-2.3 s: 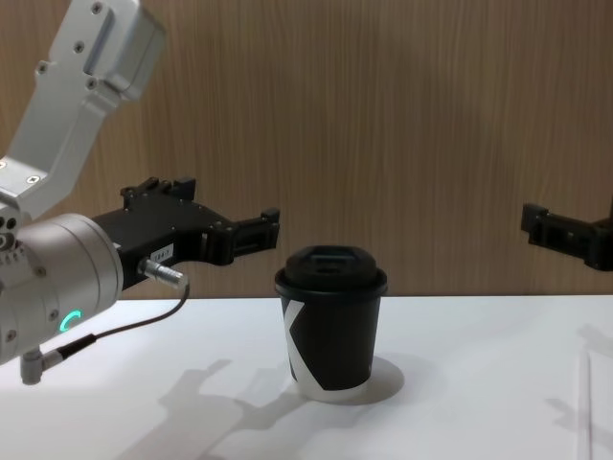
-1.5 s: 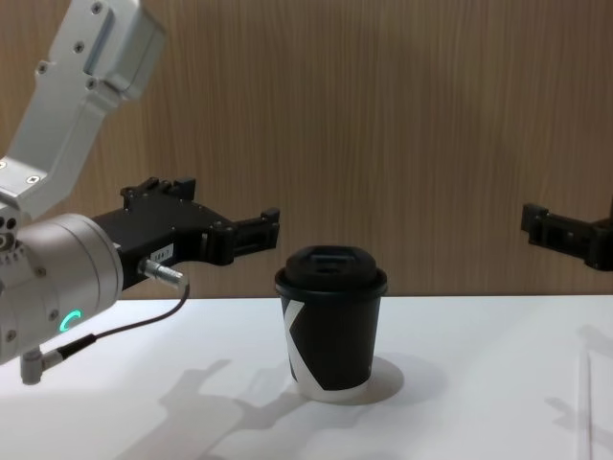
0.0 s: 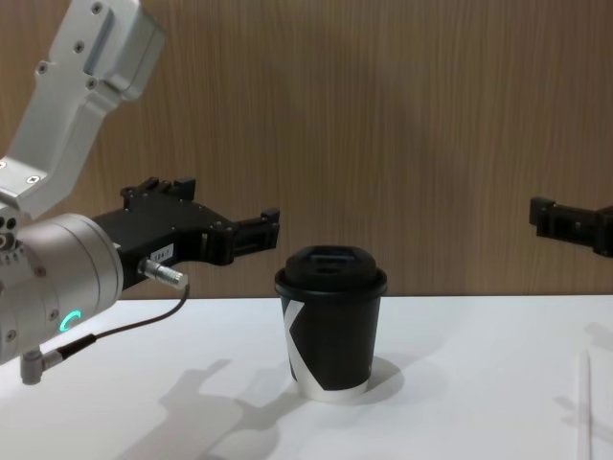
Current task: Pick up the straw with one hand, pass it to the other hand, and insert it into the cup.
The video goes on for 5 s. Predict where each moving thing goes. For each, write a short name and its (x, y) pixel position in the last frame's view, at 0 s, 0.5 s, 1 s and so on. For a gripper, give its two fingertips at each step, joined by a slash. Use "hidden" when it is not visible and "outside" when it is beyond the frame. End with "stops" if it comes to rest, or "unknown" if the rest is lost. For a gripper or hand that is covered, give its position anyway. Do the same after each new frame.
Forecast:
right gripper: (534, 211)/(611, 198) (539, 244)/(611, 230) (544, 277)/(611, 261) (537, 316)/(611, 301) (524, 341)/(611, 328) (519, 355)/(611, 343) (527, 365)/(611, 354) (540, 373)/(611, 364) (554, 380)/(611, 373) (553, 388)/(611, 381) (554, 396)/(611, 389)

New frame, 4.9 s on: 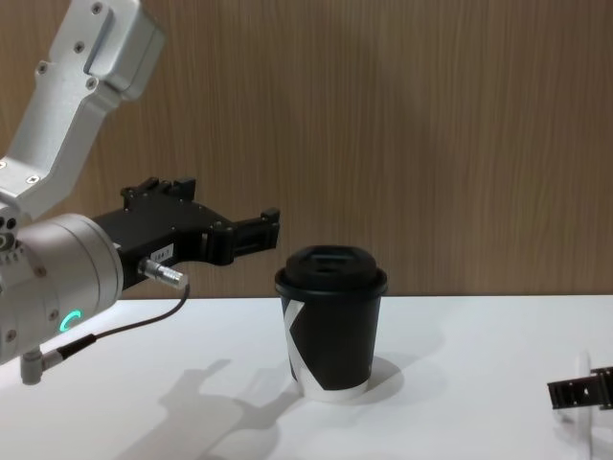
white straw: (584, 415) (589, 415) (595, 415) (594, 414) (591, 411) (586, 356) (577, 255) (569, 146) (562, 71) (541, 75) (527, 90)
left gripper: (274, 219)/(189, 188) (274, 219)/(189, 188) (274, 219)/(189, 188) (274, 219)/(189, 188) (274, 219)/(189, 188) (274, 219)/(189, 188) (288, 204)/(203, 174) (311, 177)/(226, 152) (355, 125)/(270, 112) (403, 52)/(317, 62) (404, 15)/(332, 41)
right gripper: (552, 395)/(611, 387) (563, 401)/(610, 395) (574, 407)/(607, 403) (588, 413)/(603, 410) (596, 411)/(602, 408) (589, 355)/(596, 352) (577, 252)/(584, 251) (566, 138)/(573, 139) (554, 55)/(561, 59) (533, 58)/(539, 64) (518, 72)/(525, 78)

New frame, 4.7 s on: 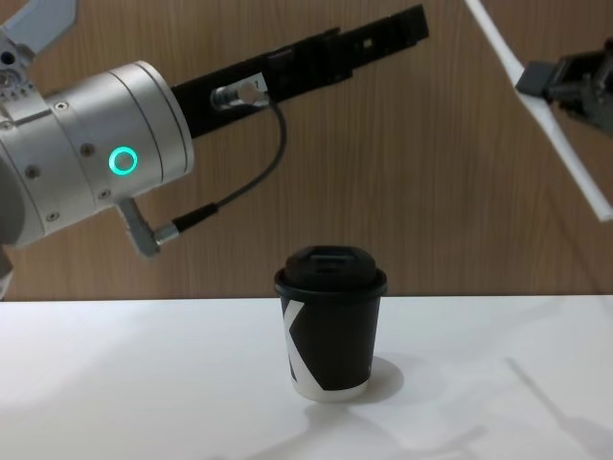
white straw: (529, 92) (526, 88) (523, 84) (509, 96) (489, 102) (472, 103) (476, 98) (478, 102) (467, 114) (459, 120) (451, 126)
left gripper: (420, 21)/(334, 42) (394, 11)/(331, 40) (369, 0)/(328, 37) (375, 0)/(330, 55) (382, 1)/(336, 71) (392, 3)/(348, 74) (387, 4)/(344, 76) (388, 8)/(344, 80) (396, 9)/(350, 82) (407, 13)/(363, 84) (418, 16)/(376, 86)
right gripper: (521, 78)/(528, 82) (517, 69)/(523, 75) (512, 60)/(519, 67) (498, 69)/(505, 76) (478, 75)/(485, 83) (461, 77)/(467, 85) (466, 73)/(472, 81) (467, 79)/(473, 87) (458, 93)/(465, 101) (450, 99)/(457, 106) (442, 105)/(449, 112)

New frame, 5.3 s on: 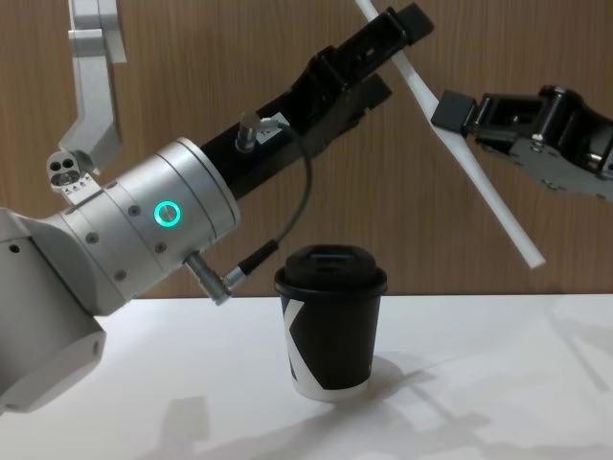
white straw: (446, 129) (450, 132) (453, 135) (447, 144) (401, 180) (370, 160) (362, 91) (347, 58) (318, 61) (286, 70) (281, 81)
left gripper: (424, 18)/(384, 87) (415, 39)/(386, 88) (406, 59)/(388, 88) (394, 79)/(385, 90) (375, 93)/(368, 101) (360, 67)/(353, 76) (351, 11)/(344, 13) (354, 0)/(347, 0) (327, 0)/(321, 0) (292, 0)/(287, 0) (287, 0)/(282, 0)
right gripper: (438, 108)/(444, 115) (438, 108)/(445, 115) (439, 108)/(446, 115) (437, 106)/(445, 117) (421, 100)/(440, 127) (411, 92)/(443, 135) stops

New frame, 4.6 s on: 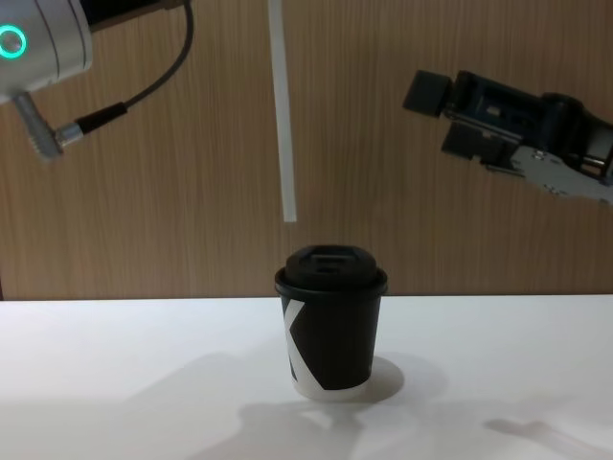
white straw: (280, 72) (281, 83) (282, 94) (283, 104) (287, 113) (286, 122) (278, 127) (287, 114) (308, 93) (322, 97) (321, 110)
left gripper: (284, 0)/(280, 0) (288, 0)/(283, 0) (291, 0)/(286, 0) (296, 3)/(291, 6) (303, 12)/(298, 20) (302, 28)/(297, 34) (293, 40)/(288, 46) (302, 26)/(296, 33) (324, 3)/(318, 7) (339, 2)/(333, 7) (338, 10)/(332, 17)

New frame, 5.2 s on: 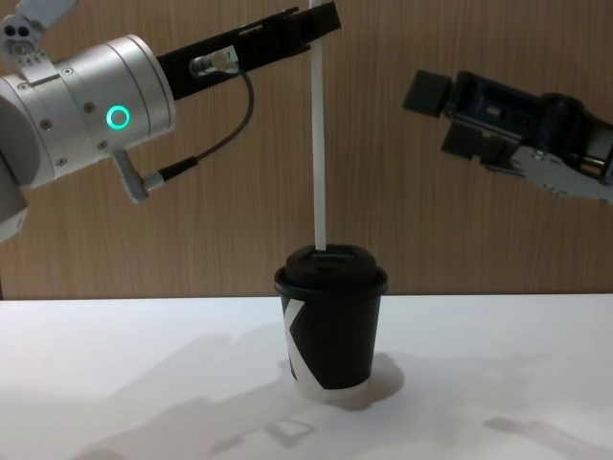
white straw: (318, 115) (316, 126) (320, 133) (323, 138) (329, 139) (335, 139) (333, 179) (326, 238) stops
left gripper: (335, 15)/(329, 22) (332, 29)/(326, 36) (336, 39)/(330, 46) (338, 48)/(332, 54) (345, 56)/(339, 62) (352, 66)/(346, 71) (360, 73)/(335, 80) (374, 62)/(313, 74) (368, 26)/(294, 41) (325, 0)/(250, 9) (290, 0)/(213, 6)

